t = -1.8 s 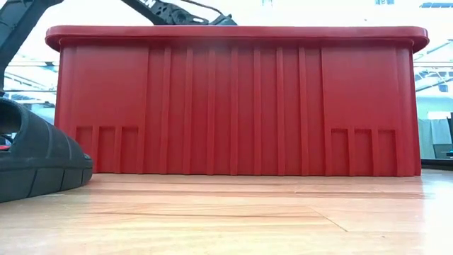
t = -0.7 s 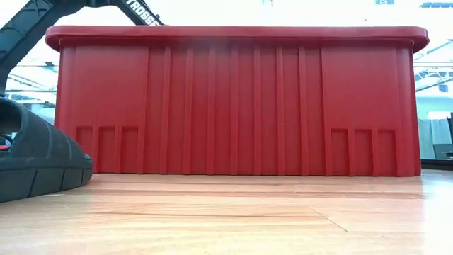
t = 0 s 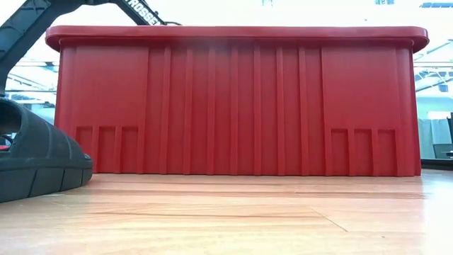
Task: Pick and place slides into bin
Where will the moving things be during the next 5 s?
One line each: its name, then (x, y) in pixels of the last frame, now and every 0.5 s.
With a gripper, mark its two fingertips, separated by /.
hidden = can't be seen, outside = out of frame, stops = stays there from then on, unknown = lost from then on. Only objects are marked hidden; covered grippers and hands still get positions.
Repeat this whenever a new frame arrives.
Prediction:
black slide sandal: (31, 153) (31, 153) (31, 153) (31, 153) (31, 153) (31, 153) (31, 153) (33, 153) (35, 154) (38, 155) (51, 145)
left gripper: (212, 145)/(202, 145) (234, 112)/(223, 113) (225, 42)/(215, 47) (222, 10)/(214, 11) outside outside outside outside (8, 84)/(16, 88) (41, 104)/(54, 100) (54, 141)/(84, 130)

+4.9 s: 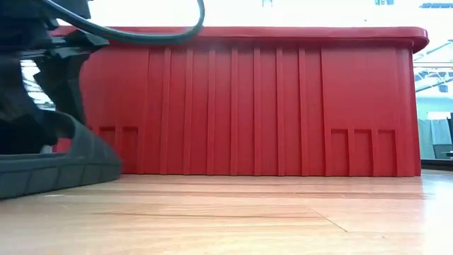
black slide sandal: (48, 158) (62, 93) (75, 28) hidden hidden hidden hidden hidden hidden hidden hidden

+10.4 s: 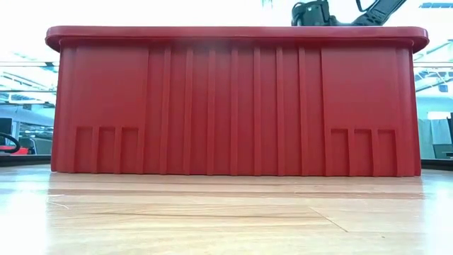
left gripper: outside outside outside outside outside outside outside (180, 38)/(186, 35) (183, 68)/(190, 68) (190, 96)/(196, 96) (194, 110)/(199, 110)
right gripper: (273, 91)/(277, 93) (265, 96)/(270, 99) (265, 102)/(270, 104) (265, 104)/(270, 106) (262, 100)/(269, 104) (238, 65)/(246, 72) (224, 30)/(230, 36) (230, 10)/(230, 8) (240, 1)/(239, 0) stops

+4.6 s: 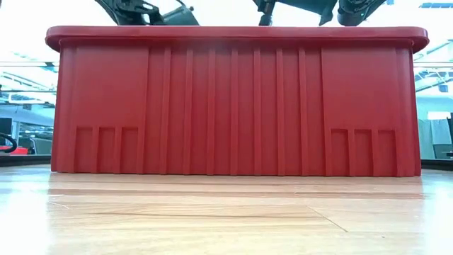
left gripper: (193, 103)/(198, 103) (194, 113)/(200, 113) (196, 108)/(202, 108) (202, 88)/(207, 90) (203, 73)/(207, 76) (177, 80)/(185, 82) (165, 83)/(176, 85) (178, 92)/(187, 93) (194, 99)/(201, 99) (212, 101)/(219, 101) (210, 95)/(217, 95)
right gripper: (242, 0)/(241, 0) (240, 0)/(238, 0) (236, 0)/(235, 0) (232, 0)/(232, 0) (230, 0)/(229, 0) outside outside outside outside outside outside

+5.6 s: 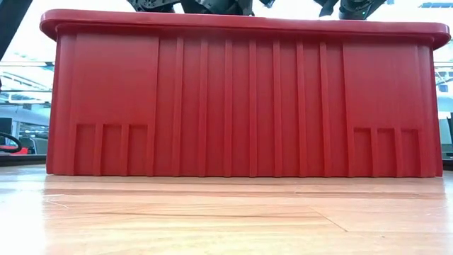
left gripper: (207, 89)/(214, 89) (205, 87)/(213, 87) (205, 62)/(212, 62) outside outside outside outside outside outside outside outside

